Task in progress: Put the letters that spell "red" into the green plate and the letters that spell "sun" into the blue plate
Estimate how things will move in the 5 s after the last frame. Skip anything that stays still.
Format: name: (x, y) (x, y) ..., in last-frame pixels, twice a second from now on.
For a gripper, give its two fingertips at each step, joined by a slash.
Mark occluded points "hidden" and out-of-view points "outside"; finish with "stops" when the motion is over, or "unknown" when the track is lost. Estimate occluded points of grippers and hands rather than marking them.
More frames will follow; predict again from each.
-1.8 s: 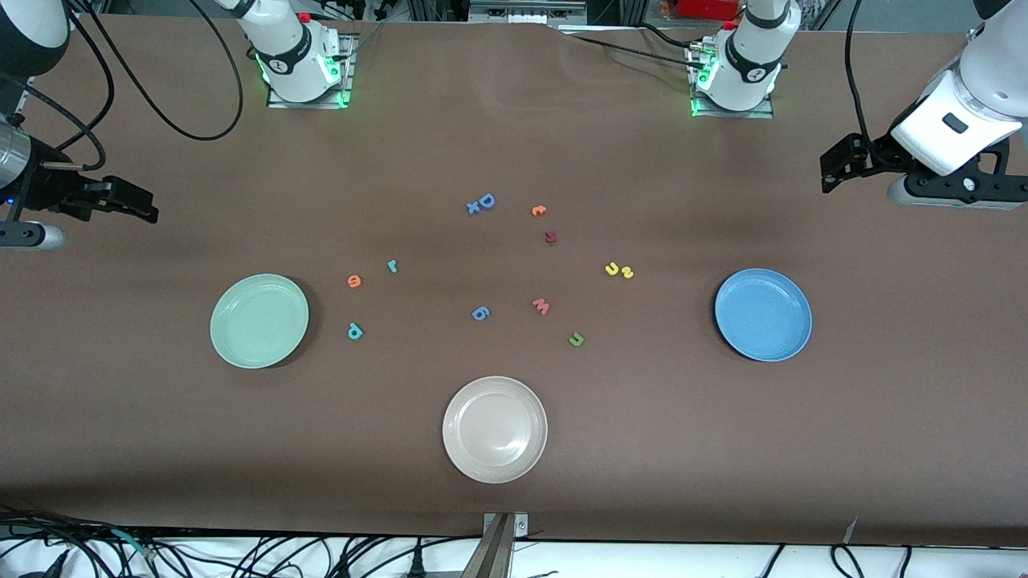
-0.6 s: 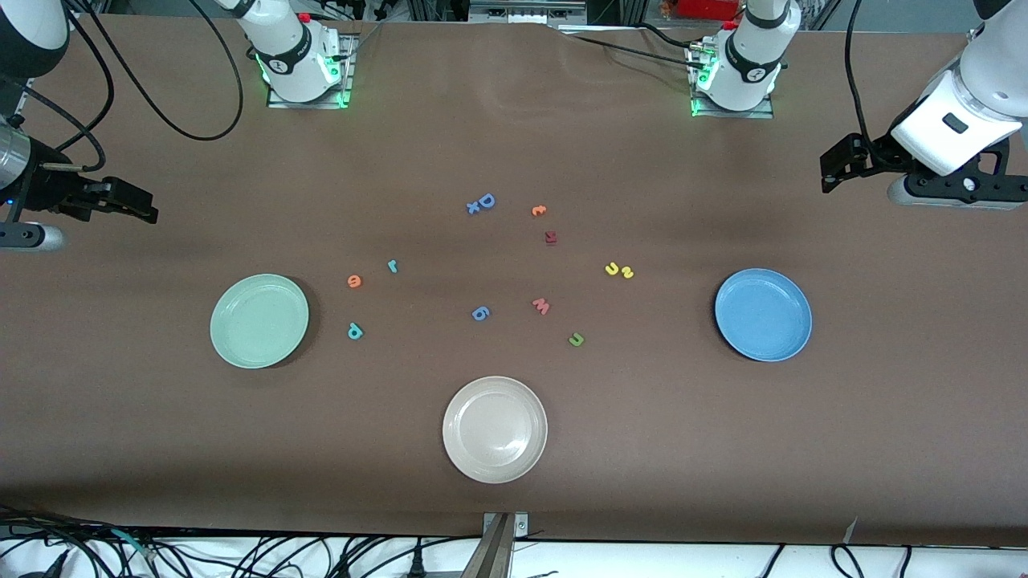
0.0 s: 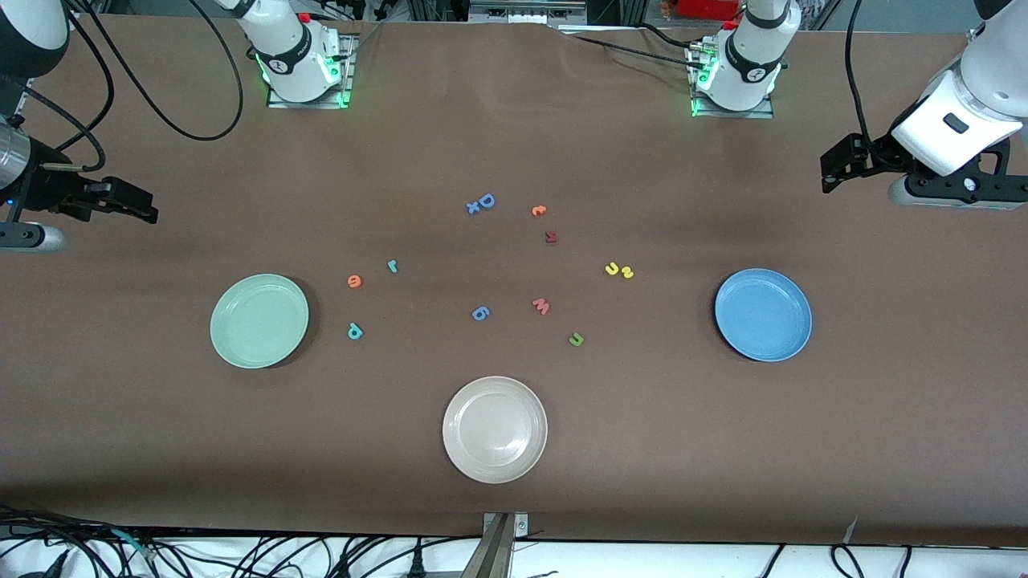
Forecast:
robot's left gripper: (826, 187)/(891, 191) (826, 187)/(891, 191) (826, 187)/(891, 191) (826, 187)/(891, 191) (826, 187)/(891, 191) (826, 187)/(891, 191) (826, 187)/(891, 191) (826, 187)/(891, 191) (826, 187)/(891, 191) (822, 187)/(887, 191) (769, 193)/(830, 203)

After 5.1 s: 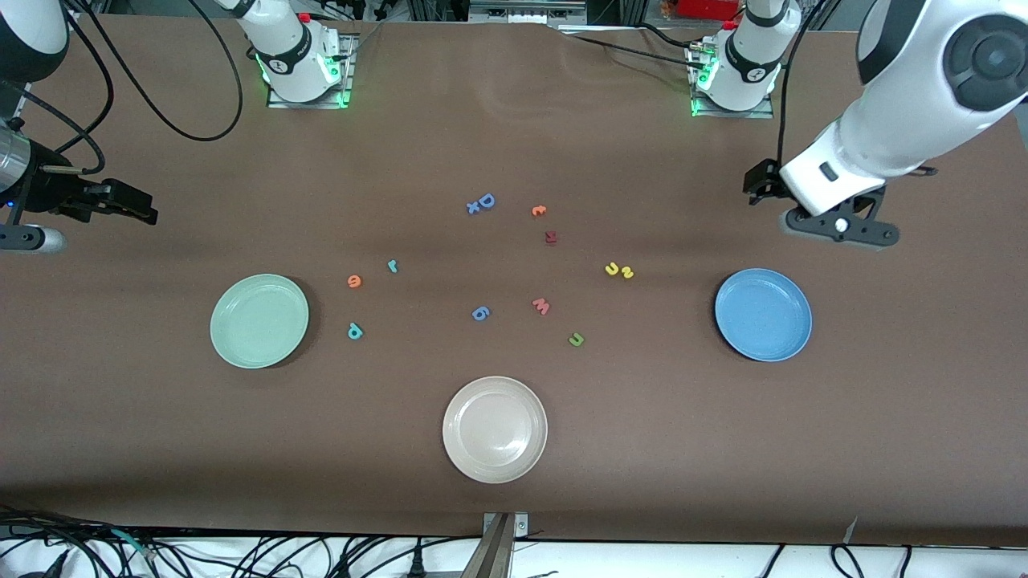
yellow letter s: (626, 271) (626, 271) (626, 271) hidden hidden hidden hidden hidden hidden hidden (769, 329)
robot's left gripper: (753, 199)/(813, 211) (697, 233)/(748, 253) (642, 243)/(680, 272) (627, 247)/(655, 279) (621, 247)/(642, 279) (619, 256)/(635, 282) (623, 266)/(629, 275) (632, 268)/(638, 278) (691, 280)/(700, 289) (771, 309)/(781, 318) (759, 312)/(783, 335)
robot's right gripper: (93, 217)/(153, 219) (94, 214)/(154, 216) (104, 220)/(163, 222) (130, 240)/(187, 240) (190, 278)/(241, 281) (280, 302)/(321, 314) (314, 303)/(350, 323) (330, 296)/(363, 317) (337, 282)/(368, 305) (340, 275)/(368, 297) (346, 276)/(366, 292)

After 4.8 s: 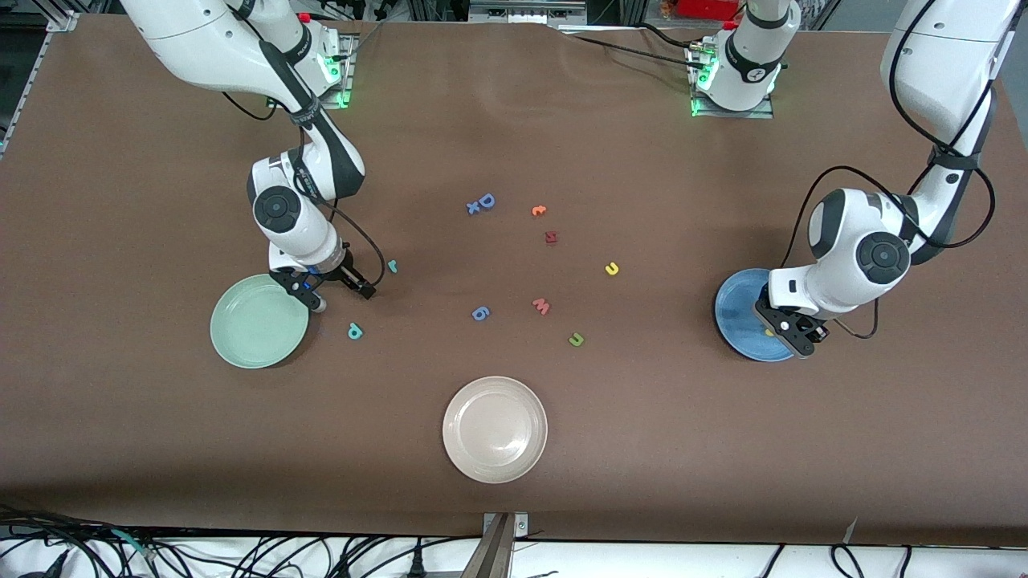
robot's left gripper: (765, 316)/(782, 331) (734, 288)/(768, 319) (653, 265)/(697, 278) (592, 253)/(634, 250) (589, 269)/(627, 258) (596, 272)/(616, 264) (601, 272)/(611, 268) (629, 282)/(640, 277) (689, 300)/(702, 299) (747, 309)/(760, 311) (731, 308)/(762, 313)
robot's right gripper: (341, 274)/(367, 294) (348, 278)/(364, 290) (351, 281)/(360, 287) (318, 277)/(329, 284) (259, 284)/(270, 288) (244, 284)/(276, 296) (279, 301)/(313, 317) (327, 320)/(358, 337) (331, 322)/(361, 340) (337, 324)/(364, 340) (347, 331)/(357, 337)

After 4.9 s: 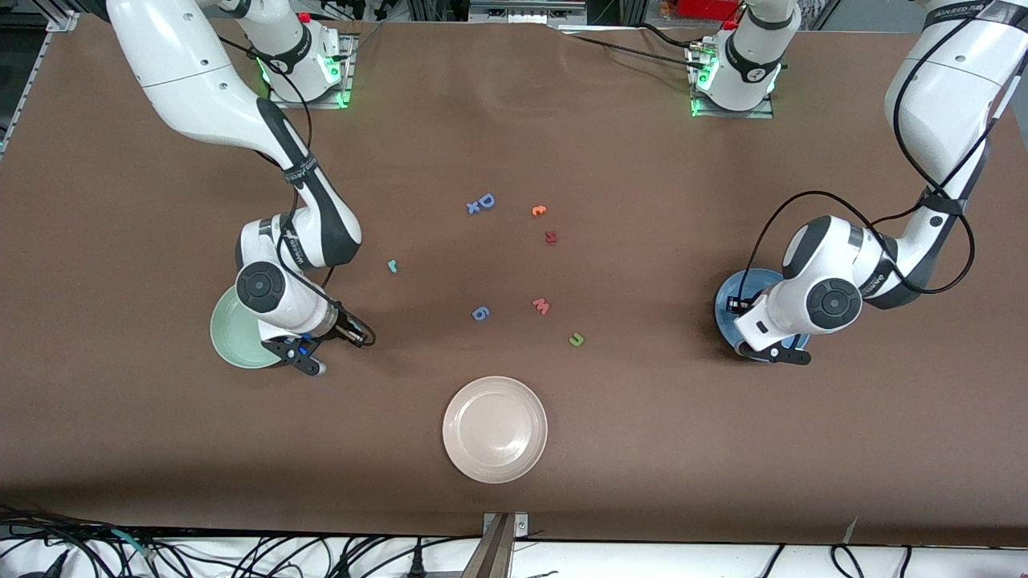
robot's left gripper: (734, 308)/(760, 312) (692, 299)/(737, 309) (626, 286)/(672, 290) (578, 315)/(622, 319) (563, 343)/(604, 348) (555, 333)/(594, 341) (564, 335)/(585, 340) (579, 335)/(593, 337) (632, 335)/(647, 339) (724, 332)/(739, 336) (769, 312)/(783, 315)
robot's right gripper: (346, 331)/(357, 337) (346, 331)/(356, 337) (302, 325)/(313, 331) (256, 317)/(268, 322) (245, 312)/(279, 324) (288, 305)/(322, 322) (335, 293)/(367, 310) (370, 269)/(401, 285) (373, 258)/(404, 272) (376, 260)/(402, 272) (381, 263)/(399, 271)

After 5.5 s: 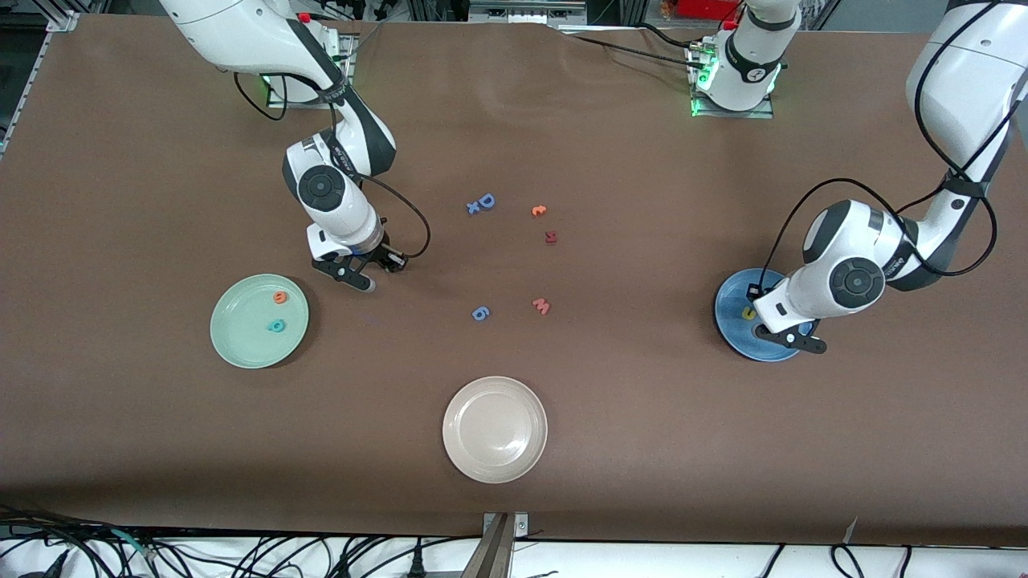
robot's left gripper: (759, 301)/(773, 305) (756, 297)/(785, 305) (734, 281)/(780, 295) (742, 252)/(795, 267) (780, 248)/(840, 261) (795, 234)/(857, 240) (792, 227)/(856, 232) (793, 219)/(854, 225) (794, 211)/(855, 217) stops
robot's right gripper: (385, 265)/(393, 269) (385, 266)/(391, 269) (383, 269)/(389, 272) (343, 271)/(350, 275) (268, 280)/(276, 282) (230, 284)/(237, 285) (229, 302)/(236, 303) (226, 309)/(254, 315) (260, 300)/(299, 314) (268, 257)/(311, 274) (192, 221)/(244, 235)

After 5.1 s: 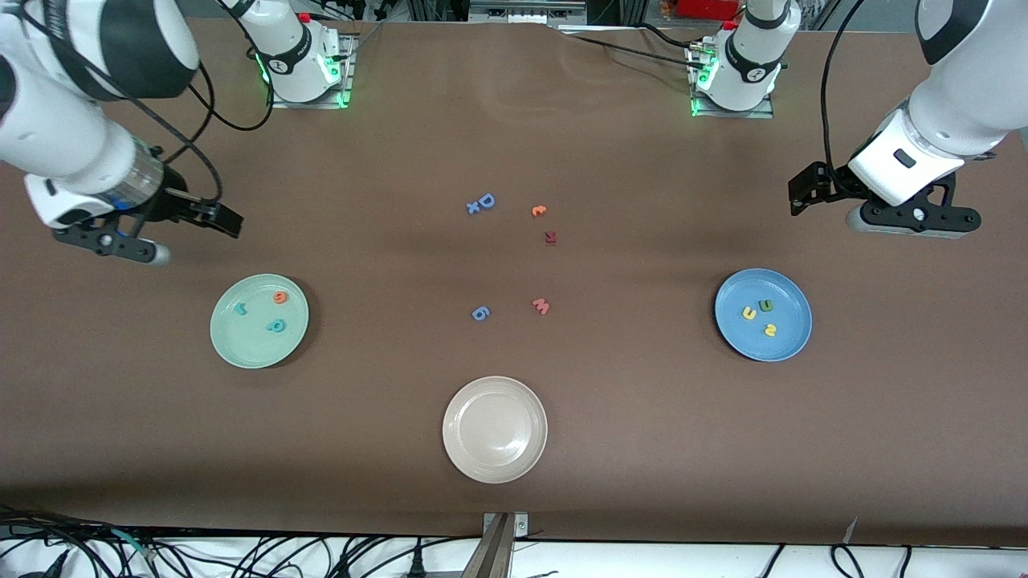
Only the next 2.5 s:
robot's right gripper: (181, 218)/(234, 232) (118, 206)/(176, 217) (94, 197)/(156, 206) stops

